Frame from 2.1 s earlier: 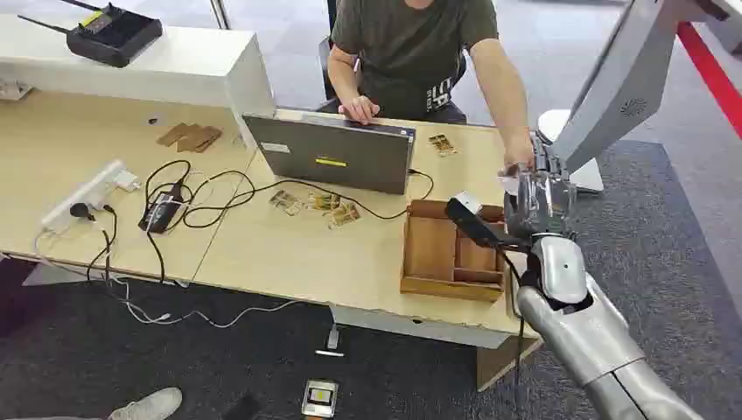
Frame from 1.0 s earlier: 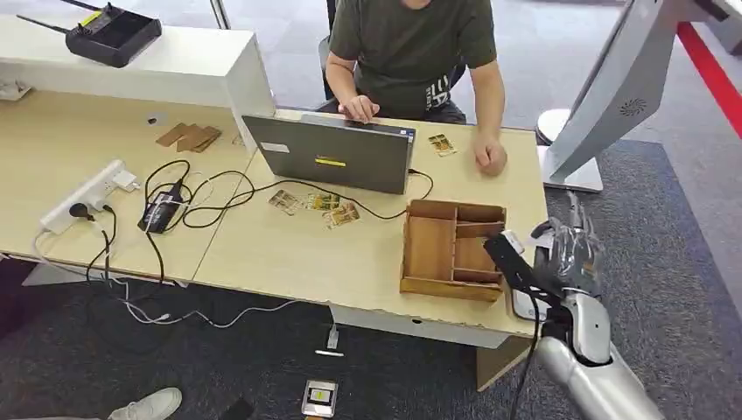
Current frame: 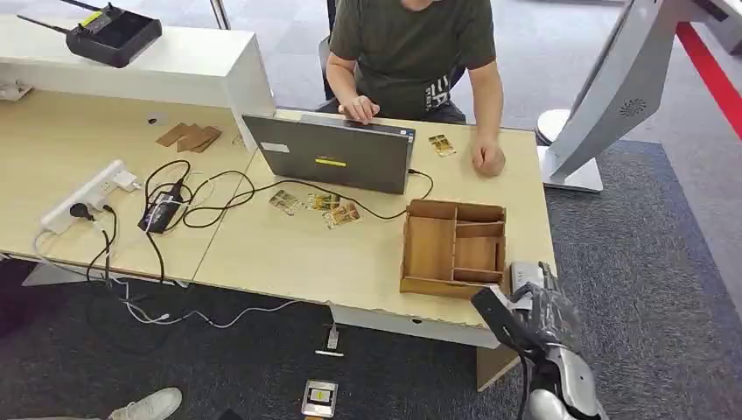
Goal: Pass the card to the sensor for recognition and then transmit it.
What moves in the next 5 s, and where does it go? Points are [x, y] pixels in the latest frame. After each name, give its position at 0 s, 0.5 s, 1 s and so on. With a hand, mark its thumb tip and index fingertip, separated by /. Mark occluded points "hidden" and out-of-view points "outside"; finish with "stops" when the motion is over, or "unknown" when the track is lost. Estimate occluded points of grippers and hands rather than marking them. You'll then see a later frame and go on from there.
white card: [523, 302] [528, 286] [515, 245] [495, 218] [481, 205] [475, 191] [471, 149] [478, 125] [474, 145] [470, 149] [470, 150]
robot hand: [522, 307]/[515, 295] [526, 292]/[519, 279] [514, 252]/[508, 237] [494, 225]/[488, 210] [478, 213]/[474, 199] [473, 213]/[475, 188] [486, 230]/[499, 184] [510, 264]/[526, 204] [487, 301]/[501, 233] [471, 312]/[481, 246] [469, 306]/[478, 243]
human hand on the right: [477, 161]/[483, 171] [477, 161]/[483, 171] [477, 161]/[483, 171] [472, 155]/[475, 170] [464, 144]/[461, 169] [461, 164]/[452, 179] [467, 135]/[464, 145] [475, 118]/[479, 131] [471, 140]/[477, 158] [467, 146]/[475, 164] [467, 146]/[476, 164]

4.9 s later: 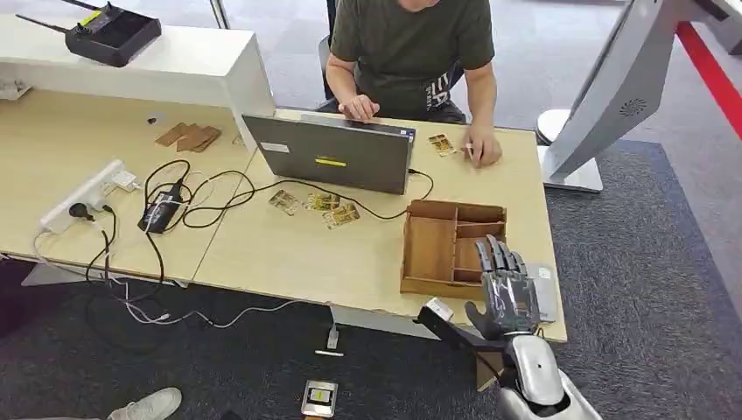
brown card sleeve: hidden hidden hidden hidden hidden hidden [475, 236] [458, 216] [447, 199] [454, 183] [469, 143]
robot hand: [470, 305]/[479, 242] [466, 307]/[474, 244] [468, 307]/[476, 246] [474, 299]/[480, 263] [479, 294]/[471, 284] [483, 272]/[476, 261] [482, 240]/[476, 227] [465, 220]/[458, 205] [454, 203]/[449, 188] [454, 203]/[457, 180] [454, 202]/[476, 158]
human hand on the right: [467, 146]/[475, 164] [468, 146]/[478, 164] [467, 146]/[479, 164] [467, 146]/[479, 164] [467, 146]/[479, 165] [466, 147]/[478, 164] [468, 146]/[482, 161] [463, 134]/[478, 148] [448, 139]/[456, 154] [450, 161]/[455, 173] [467, 127]/[470, 137]

